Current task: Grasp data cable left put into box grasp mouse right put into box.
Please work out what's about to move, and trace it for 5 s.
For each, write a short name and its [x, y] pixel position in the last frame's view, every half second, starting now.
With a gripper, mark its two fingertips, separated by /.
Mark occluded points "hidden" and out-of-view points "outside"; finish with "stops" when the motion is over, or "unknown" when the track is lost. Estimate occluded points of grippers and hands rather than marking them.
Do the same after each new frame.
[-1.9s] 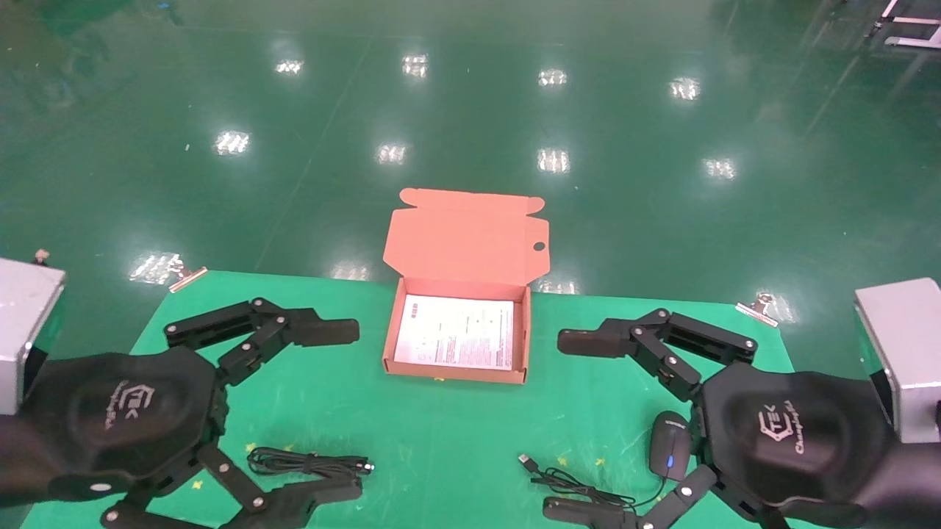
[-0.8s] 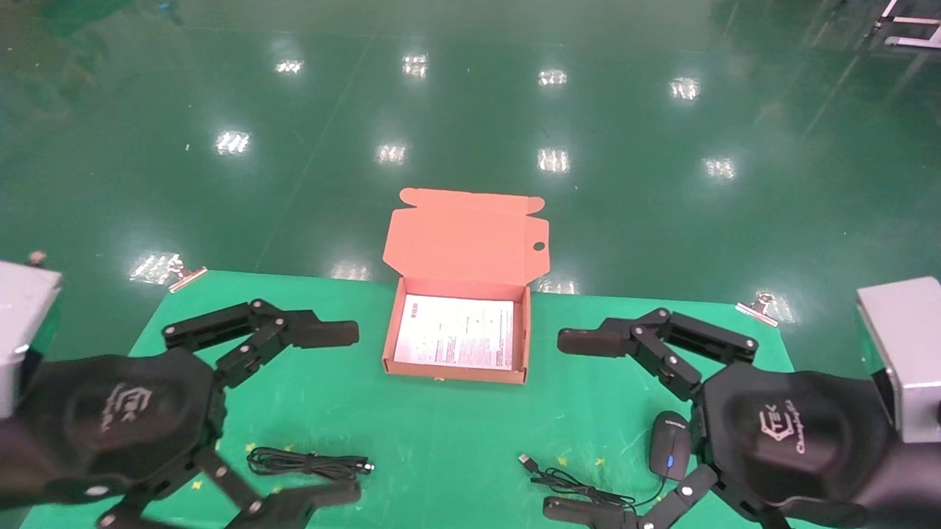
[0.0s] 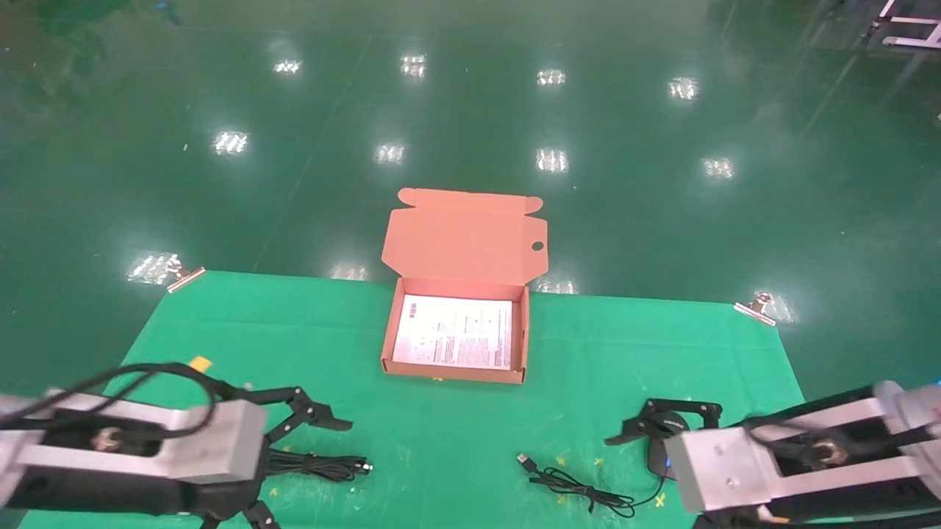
black coiled data cable: [309, 463] [309, 463] [309, 463] [309, 463] [309, 463] [309, 463] [309, 463] [310, 464] [312, 453] [308, 380] [303, 307]
black wired mouse: [668, 447] [668, 447] [668, 447] [668, 447] [668, 447] [668, 447] [668, 447] [668, 447] [662, 437] [631, 391] [601, 344]
robot's left gripper: outside/[349, 449] outside/[325, 469] outside/[317, 465] [305, 520]/[313, 458] [302, 512]/[309, 452] [296, 508]/[302, 450] [296, 504]/[301, 451] [301, 497]/[304, 461] [304, 486]/[305, 473] [295, 443]/[296, 435] [303, 313]/[303, 305]
robot's right gripper: outside/[613, 468] outside/[641, 481] outside/[625, 481] outside/[605, 481] outside/[597, 477] outside/[601, 474] outside/[602, 476] [613, 524]/[602, 486] [608, 512]/[604, 499] [618, 459]/[617, 455] [573, 270]/[573, 267]

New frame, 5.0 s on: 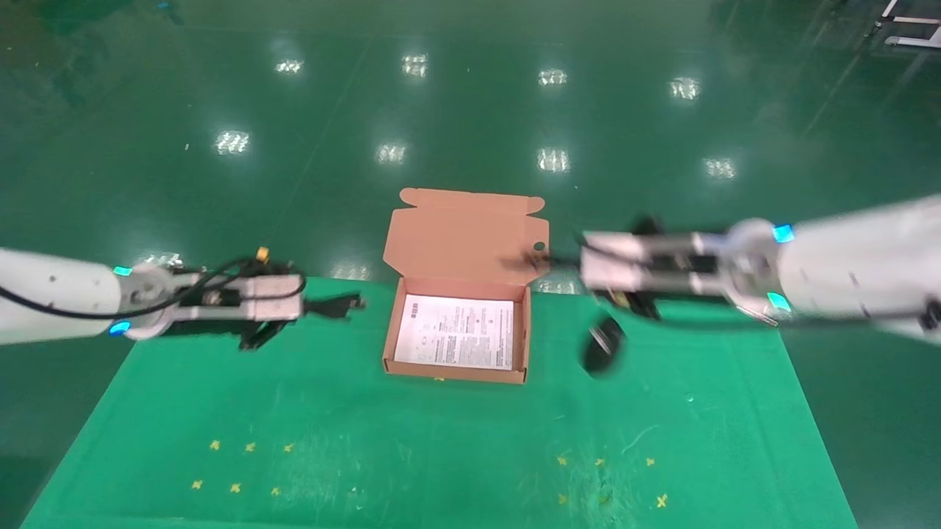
black coiled data cable: [303, 307] [323, 238] [343, 168] [308, 183] [275, 205] [271, 206] [271, 206] [271, 206] [279, 209] [292, 214] [336, 233]
black wired mouse: [601, 344] [545, 263] [488, 182] [478, 209] [472, 264] [451, 308] [423, 333] [421, 345] [436, 348] [449, 350] [457, 351]
robot's left gripper: [303, 313]/[303, 305] [330, 203]/[330, 195] [329, 170]/[329, 162] [294, 200]/[293, 192] [258, 214]/[257, 206] [255, 214]/[255, 207] [255, 215]/[255, 207] [255, 215]/[255, 207] [255, 215]/[255, 207] [267, 218]/[267, 211] [339, 245]/[339, 238]
robot's right gripper: [573, 270]/[573, 267] [477, 129]/[477, 124] [452, 102]/[452, 98] [450, 157]/[450, 153] [444, 217]/[444, 213] [424, 266]/[424, 263] [398, 300]/[398, 297] [431, 322]/[431, 318] [463, 321]/[464, 317] [469, 320]/[473, 309] [533, 297]/[544, 267]

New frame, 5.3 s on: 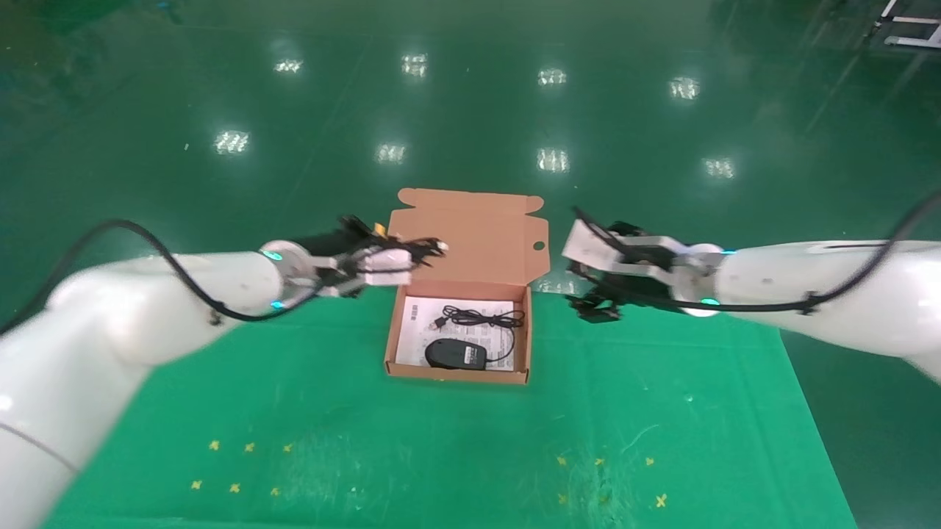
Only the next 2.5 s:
black coiled data cable: [390, 257] [457, 310] [470, 329] [465, 334] stops
robot's left gripper: [388, 269]/[388, 262] [444, 314]/[444, 307] [456, 331]/[456, 324] [451, 322]/[452, 303] [448, 254]/[441, 215] [447, 295]/[428, 243]
robot's right gripper: [579, 304]/[593, 262] [652, 323]/[670, 267] [678, 324]/[696, 266] [677, 298]/[696, 239] [676, 256]/[695, 191] [624, 329]/[644, 269]

